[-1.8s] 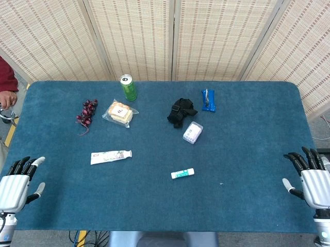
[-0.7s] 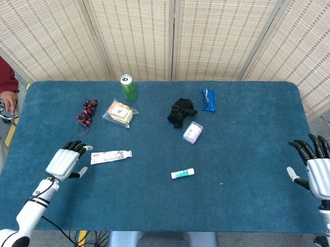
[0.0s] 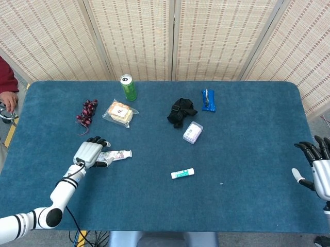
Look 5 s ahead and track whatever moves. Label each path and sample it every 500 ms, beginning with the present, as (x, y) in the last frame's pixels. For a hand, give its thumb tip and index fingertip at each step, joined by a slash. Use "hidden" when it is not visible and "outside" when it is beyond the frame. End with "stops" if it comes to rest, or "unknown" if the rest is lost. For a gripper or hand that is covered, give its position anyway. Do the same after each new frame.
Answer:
white toothpaste tube: (110, 156) (110, 156) (112, 159) (112, 159) (112, 159) (111, 159) (110, 157) (107, 155) (109, 150) (114, 148) (118, 147)
left robot hand: (112, 158)/(109, 145) (120, 161)/(117, 148) (124, 167)/(121, 154) (118, 167)/(123, 153) (116, 167)/(122, 154) (117, 165)/(121, 157) (116, 162)/(119, 154) (113, 159)/(115, 153) (114, 154)/(117, 147) (119, 152)/(122, 146) (122, 151)/(125, 144)
right robot hand: (293, 169)/(294, 145) (297, 171)/(299, 147) (297, 172)/(299, 148) (297, 173)/(300, 149) (298, 174)/(300, 150) (298, 174)/(300, 150) (295, 174)/(298, 149) (287, 172)/(287, 148) (245, 169)/(237, 149) (212, 165)/(198, 148) (194, 166)/(179, 149)

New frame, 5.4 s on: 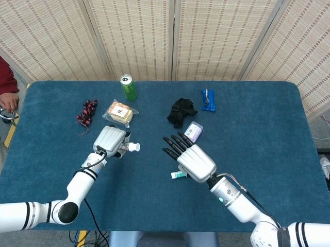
white toothpaste tube: (120, 146) (125, 148) (129, 150) (131, 151) (132, 152) (132, 152) (131, 153) (131, 154) (131, 155) stops
left robot hand: (125, 150)/(127, 144) (130, 152)/(131, 145) (134, 155)/(135, 148) (136, 156)/(138, 148) (137, 156)/(139, 149) (136, 156)/(138, 149) (136, 156)/(137, 148) (137, 156)/(138, 148) (138, 156)/(138, 149) (137, 157)/(137, 150) (137, 159)/(138, 151)
right robot hand: (179, 166)/(163, 149) (171, 165)/(155, 148) (165, 165)/(150, 149) (161, 167)/(146, 151) (160, 167)/(145, 152) (161, 168)/(146, 153) (163, 166)/(148, 151) (165, 165)/(150, 150) (166, 164)/(152, 149) (168, 163)/(154, 148) (168, 163)/(156, 148)

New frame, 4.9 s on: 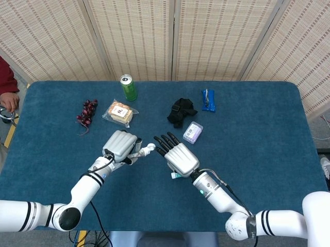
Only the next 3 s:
white toothpaste tube: (130, 157) (131, 162) (120, 156) (113, 157) (121, 157) stops
left robot hand: (137, 158)/(137, 151) (139, 161)/(139, 154) (127, 156)/(127, 149) (119, 157)/(122, 150) (107, 157)/(115, 136) (72, 161)/(75, 139) (46, 180)/(45, 158)
right robot hand: (168, 163)/(156, 148) (168, 163)/(155, 147) (185, 157)/(171, 140) (214, 150)/(202, 132) (241, 151)/(231, 129) (274, 164)/(270, 136) (291, 178)/(292, 149)

